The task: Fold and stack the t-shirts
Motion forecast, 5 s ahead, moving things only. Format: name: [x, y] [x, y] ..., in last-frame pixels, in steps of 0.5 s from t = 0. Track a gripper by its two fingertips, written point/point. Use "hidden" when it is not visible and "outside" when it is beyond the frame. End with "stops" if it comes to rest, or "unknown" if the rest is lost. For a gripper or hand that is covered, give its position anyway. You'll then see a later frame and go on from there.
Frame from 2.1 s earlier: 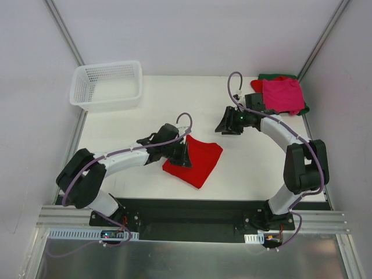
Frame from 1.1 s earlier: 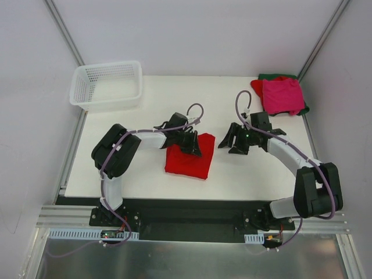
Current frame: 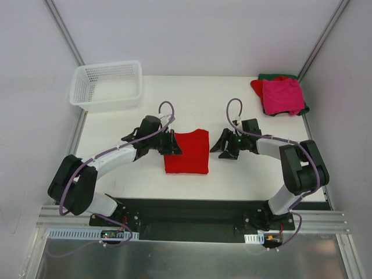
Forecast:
folded red t-shirt: [186, 152] [186, 152] [186, 152] [186, 152] [186, 152] [186, 153] [184, 154] [183, 154] [182, 155] [185, 151] [197, 134]
robot's left gripper: [183, 152]/[183, 152] [174, 159]/[175, 159] [173, 147]/[173, 147] [174, 151]/[174, 151] [176, 152]/[176, 152] [176, 152]/[176, 152] [176, 152]/[176, 152] [175, 152]/[176, 152] [173, 152]/[179, 152] [165, 127]/[180, 129] [161, 140]/[177, 140]
robot's right gripper: [211, 151]/[219, 156] [207, 149]/[214, 154] [205, 149]/[213, 154] [204, 149]/[211, 153] [201, 147]/[208, 152] [191, 149]/[197, 154] [187, 155]/[189, 157] [183, 154]/[188, 157] [185, 158]/[186, 158] [186, 158]/[187, 159] [192, 140]/[194, 140]

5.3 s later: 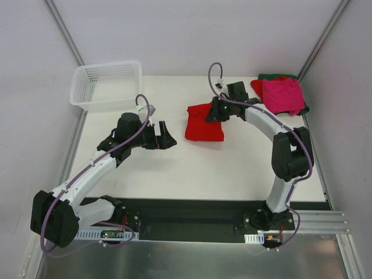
folded red t-shirt: [205, 123] [225, 95] [253, 74] [279, 67] [286, 66] [279, 82] stops
robot's left gripper: [161, 141]/[176, 141] [160, 144]/[176, 144] [160, 146]/[175, 146] [160, 145]/[176, 146] [161, 146]/[176, 146] [160, 148]/[175, 147] [161, 147]/[176, 146] [161, 145]/[176, 144] [163, 144]/[177, 144] [165, 147]/[178, 146] [167, 148]/[180, 147]
robot's right gripper: [206, 120]/[207, 120] [228, 92]/[230, 92] [257, 70]/[258, 70] [285, 71]/[286, 72] [291, 68]/[292, 69] [283, 80]/[284, 81] [281, 85]/[283, 89] [285, 82]/[290, 88] [293, 81]/[293, 81] [279, 73]/[279, 73] [277, 77]/[277, 77]

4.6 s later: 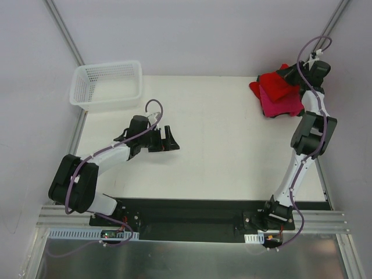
robot's left gripper: [166, 148]/[179, 147] [167, 148]/[180, 147] [168, 148]/[181, 147] [169, 148]/[181, 147] [169, 147]/[182, 145] [170, 146]/[182, 145] [170, 146]/[182, 145] [170, 146]/[182, 145] [170, 147]/[182, 145] [170, 144]/[182, 143] [167, 137]/[181, 136]
robot's right gripper: [277, 71]/[277, 71] [278, 79]/[278, 79] [280, 83]/[280, 83] [281, 81]/[281, 81] [286, 80]/[286, 80] [290, 78]/[290, 78] [294, 77]/[294, 77] [293, 84]/[293, 84] [295, 83]/[295, 83] [303, 61]/[303, 61] [266, 82]/[281, 90]

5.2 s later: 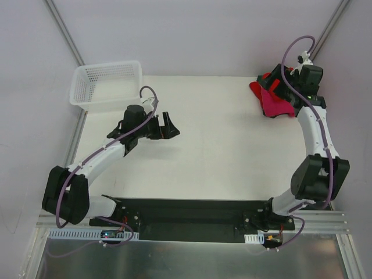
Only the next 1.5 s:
robot's left gripper: [164, 131]/[179, 131] [146, 131]/[165, 130] [137, 139]/[157, 137] [135, 138]/[154, 135]
robot's right gripper: [260, 82]/[275, 90] [245, 115]/[265, 118] [252, 137]/[272, 140] [250, 140]/[270, 142]

